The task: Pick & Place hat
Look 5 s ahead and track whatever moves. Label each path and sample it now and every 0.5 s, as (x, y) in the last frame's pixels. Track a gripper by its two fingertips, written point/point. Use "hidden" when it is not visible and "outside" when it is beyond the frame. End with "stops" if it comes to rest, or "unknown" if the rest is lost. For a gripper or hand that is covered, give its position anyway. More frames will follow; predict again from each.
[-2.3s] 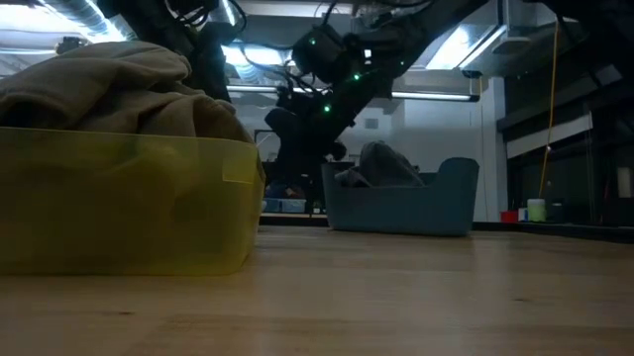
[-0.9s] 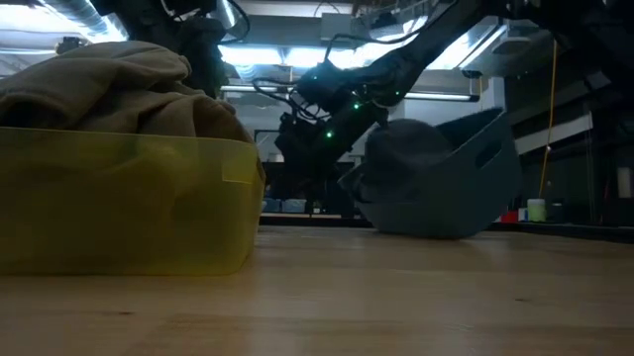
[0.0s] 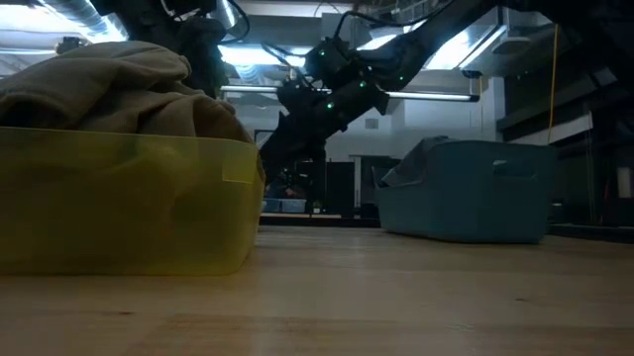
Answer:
gray baseball cap: hidden hidden hidden (238, 196) (275, 154) (301, 81) (310, 48) (318, 15) (321, 4) (315, 10) (311, 8)
robot's left gripper: (201, 131)/(215, 118) (202, 131)/(216, 117) (201, 130)/(214, 115) (201, 129)/(213, 115) (209, 88)/(214, 70) (219, 9)/outside outside outside outside outside (302, 1)/outside
robot's right gripper: (257, 157)/(263, 164) (252, 183)/(261, 188) (254, 207)/(265, 212) (260, 207)/(262, 208) (315, 150)/(315, 150) outside outside outside outside outside outside

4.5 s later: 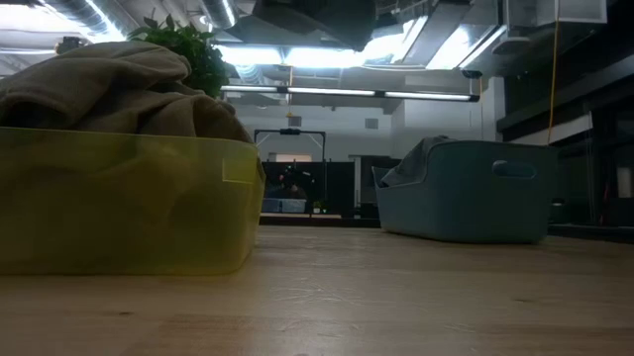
gray baseball cap: (315, 10) (311, 8) (307, 6) (282, 38) (255, 59) (278, 63) (295, 52) (310, 37) (320, 23) (309, 12) (303, 5)
robot's left gripper: outside (302, 1)/outside outside outside (278, 20)/(278, 20) (281, 24)/(282, 24) (282, 25)/(283, 25) outside outside outside outside
robot's right gripper: outside outside outside outside outside (290, 7)/(302, 16) (299, 16)/(300, 17) (315, 24)/(316, 24) outside outside outside

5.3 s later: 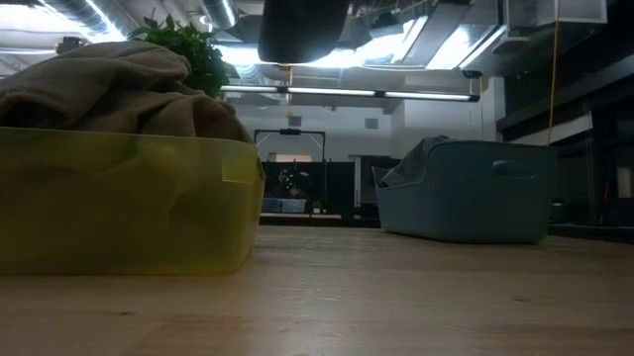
gray baseball cap: (303, 5) (302, 0) (305, 0) (308, 0) (311, 6) (295, 30) (277, 46) (287, 34) (294, 29) (300, 34) (308, 33)
robot's left gripper: outside outside outside outside outside outside (267, 13)/(268, 13) (275, 8)/(275, 7) (280, 6)/(280, 6) (281, 7)/(281, 7) (291, 7)/(291, 7)
robot's right gripper: outside outside outside outside outside outside outside outside outside/(323, 6) outside/(339, 2) outside

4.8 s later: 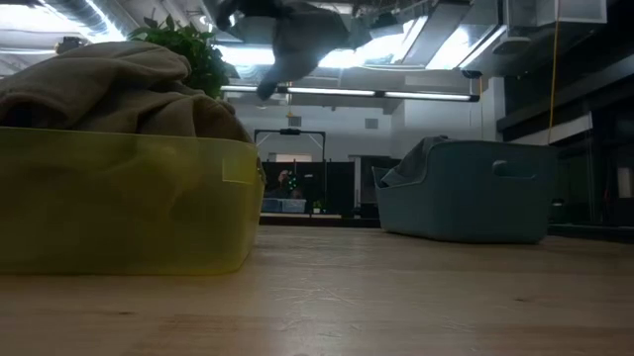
gray baseball cap: (302, 44) (304, 29) (291, 30) (294, 27) (320, 26) (377, 20) (431, 23) (454, 70) (444, 115) (443, 130) (441, 139)
robot's left gripper: (285, 18)/(285, 18) (296, 1)/(297, 1) outside outside outside outside outside (252, 3)/outside (252, 4)/outside (246, 14)/(251, 1) (247, 13)/(251, 1)
robot's right gripper: outside (303, 10)/(321, 8) (295, 12)/(309, 14) (304, 13)/(304, 13) (328, 4)/(328, 4) outside outside (474, 36)/(474, 36) (462, 108)/(462, 108) (483, 119)/(483, 119) (478, 126)/(479, 125)

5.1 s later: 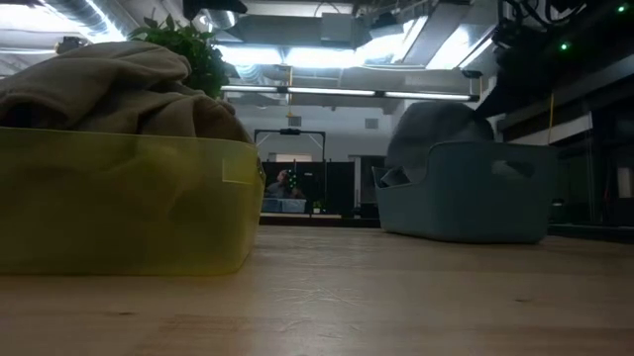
robot's left gripper: (247, 13)/(251, 1) (247, 13)/(251, 1) (250, 8)/outside outside outside outside outside (186, 68)/(182, 52) (178, 117)/(175, 106) (179, 128)/(177, 119) (179, 128)/(177, 119)
robot's right gripper: (474, 121)/(476, 121) (442, 45)/(453, 57) (436, 23)/(443, 40) (453, 28)/(445, 48) (491, 39)/(475, 57) (531, 68)/(504, 84) (533, 71)/(505, 89) stops

